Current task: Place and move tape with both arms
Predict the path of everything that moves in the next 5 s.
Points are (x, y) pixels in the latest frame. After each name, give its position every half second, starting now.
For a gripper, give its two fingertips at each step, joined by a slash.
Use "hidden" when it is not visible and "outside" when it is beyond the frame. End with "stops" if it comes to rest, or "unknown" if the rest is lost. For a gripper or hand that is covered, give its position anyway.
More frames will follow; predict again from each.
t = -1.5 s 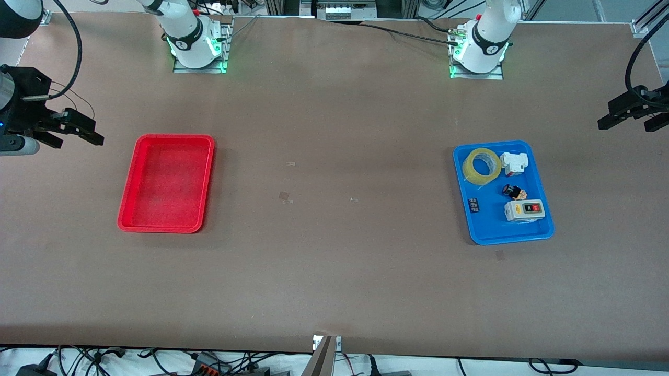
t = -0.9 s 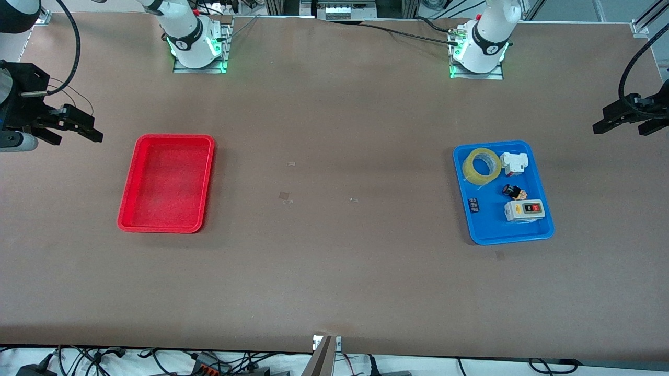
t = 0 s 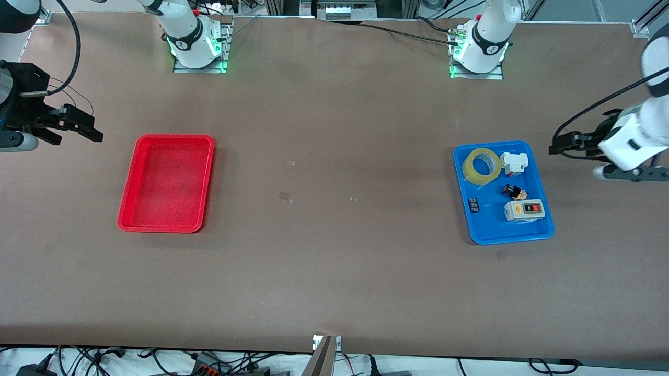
yellow tape roll: (482, 166) (482, 166) (482, 166) (480, 167) (478, 168) (425, 174) (372, 179) (330, 172) (312, 168) stops
robot's left gripper: (555, 149)/(591, 151) (507, 163)/(537, 166) (491, 167)/(519, 171) (482, 169)/(506, 177) (489, 171)/(496, 173) (480, 175)/(487, 176) (384, 176)/(391, 175) (330, 166)/(336, 164) (316, 167)/(333, 161) (361, 177)/(389, 163) (455, 165)/(487, 155)
robot's right gripper: (53, 138)/(94, 136) (55, 138)/(97, 136) (56, 138)/(97, 136) (56, 138)/(97, 136) (56, 138)/(97, 136) (56, 138)/(97, 136) (56, 138)/(97, 136) (59, 140)/(100, 138) (59, 140)/(100, 138) (65, 143)/(106, 141) (102, 154)/(139, 149)

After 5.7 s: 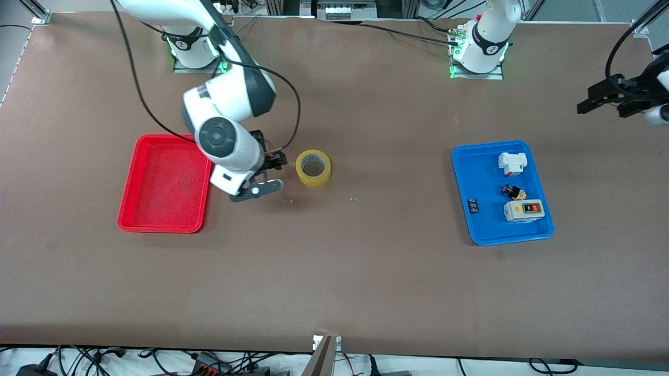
yellow tape roll: (313, 167) (313, 167) (313, 167) (311, 171) (287, 180) (208, 194) (166, 186) (161, 180) (165, 178) stops
robot's left gripper: (582, 108)/(623, 112) (591, 128)/(635, 132) (590, 126)/(633, 130) (584, 126)/(627, 131) stops
robot's right gripper: (246, 174)/(276, 166) (279, 170)/(307, 165) (284, 170)/(311, 165) (294, 168)/(304, 167) (277, 179)/(283, 179) (176, 193)/(182, 194) (146, 182)/(152, 182) (140, 177)/(146, 177) (145, 175)/(151, 175) (132, 176)/(159, 176) (95, 165)/(132, 166)

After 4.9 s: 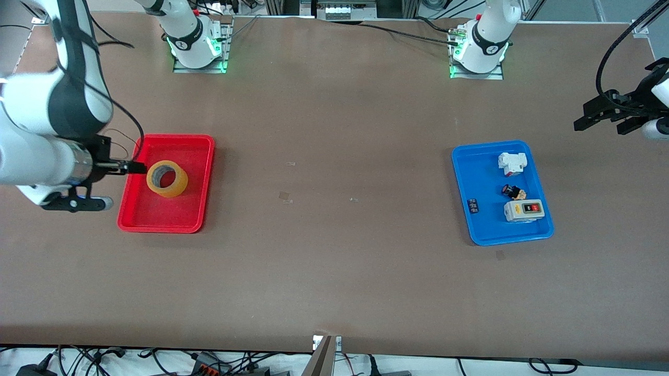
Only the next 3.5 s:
robot's right gripper: (106, 169)/(141, 170) (62, 164)/(105, 166) (54, 186)/(97, 188) (34, 181)/(78, 183) (52, 159)/(93, 159) (54, 148)/(93, 148) (54, 141)/(94, 141) (51, 141)/(91, 141)

